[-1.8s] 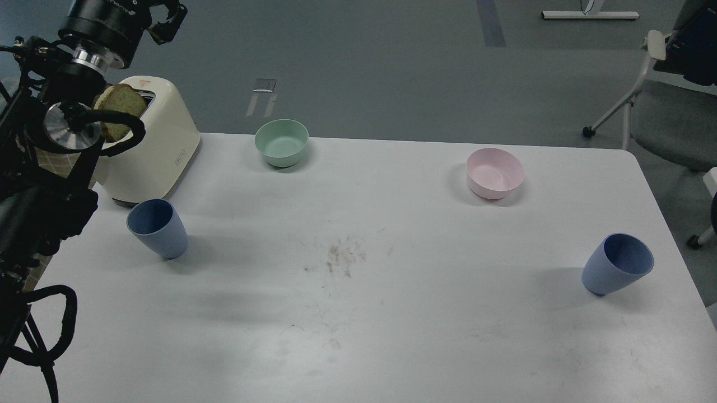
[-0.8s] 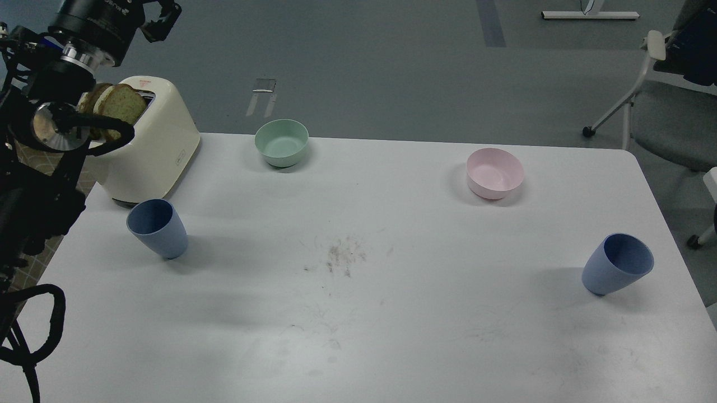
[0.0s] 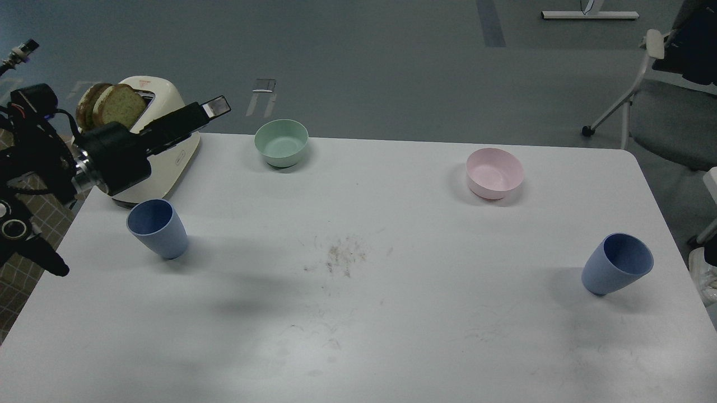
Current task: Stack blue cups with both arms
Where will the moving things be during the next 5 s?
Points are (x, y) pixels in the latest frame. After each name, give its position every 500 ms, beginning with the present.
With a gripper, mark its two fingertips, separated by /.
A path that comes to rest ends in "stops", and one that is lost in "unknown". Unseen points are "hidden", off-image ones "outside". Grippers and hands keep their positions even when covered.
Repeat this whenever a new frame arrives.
blue cup: (158, 228) (159, 228) (160, 228) (172, 212) (191, 188) (209, 164) (346, 201) (374, 228) (372, 237) stops
robot's left gripper: (225, 109)/(202, 121) (158, 190)/(120, 178) (154, 211)/(120, 202) (156, 210)/(136, 206) (147, 209)/(147, 209) (194, 138)/(194, 138) (347, 176)/(347, 176) (369, 208)/(369, 208) (376, 214)/(358, 194) (362, 70)/(334, 78) outside

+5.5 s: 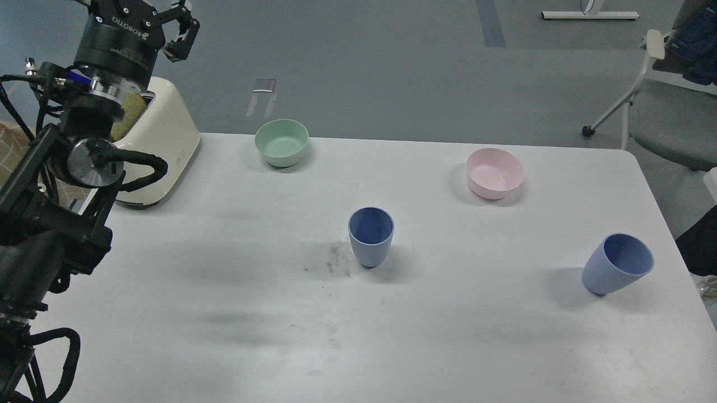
blue cup: (616, 264) (616, 264) (616, 264) (616, 264) (612, 254) (615, 180) (514, 111) (400, 136) (367, 188) (375, 198) (380, 206)
robot's left gripper: outside outside outside/(187, 13) outside/(185, 12) outside/(186, 12) outside/(187, 9) outside/(189, 11) outside/(187, 6) outside/(187, 5) outside/(189, 8) outside/(193, 8)
robot's right gripper: outside (675, 188)/outside (643, 226)/(681, 233) (625, 248)/(649, 253) (636, 244)/(636, 244) (644, 201)/(644, 201) (568, 50)/(568, 50) (390, 121)/(390, 121) (375, 165)/(375, 165) (385, 172)/(385, 172) (391, 179)/(391, 179)

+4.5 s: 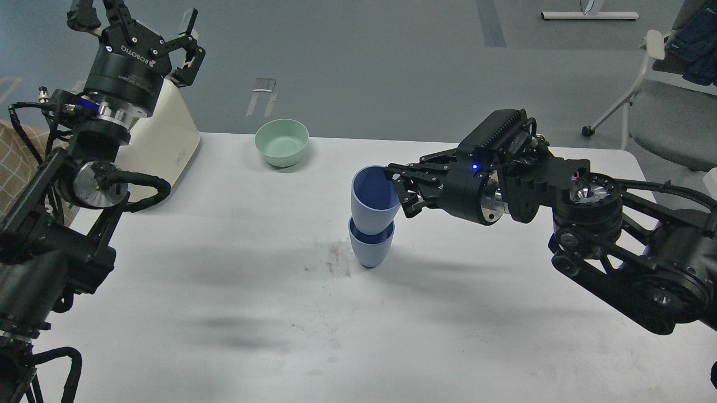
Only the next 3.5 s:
blue cup: (375, 199) (380, 207) (381, 210) (379, 213) (372, 218) stops
robot's right gripper: (386, 173)/(386, 173) (391, 181)/(391, 181) (390, 185)/(391, 184) (389, 190)/(394, 186) (386, 199)/(400, 189) (384, 178)/(423, 152) outside outside

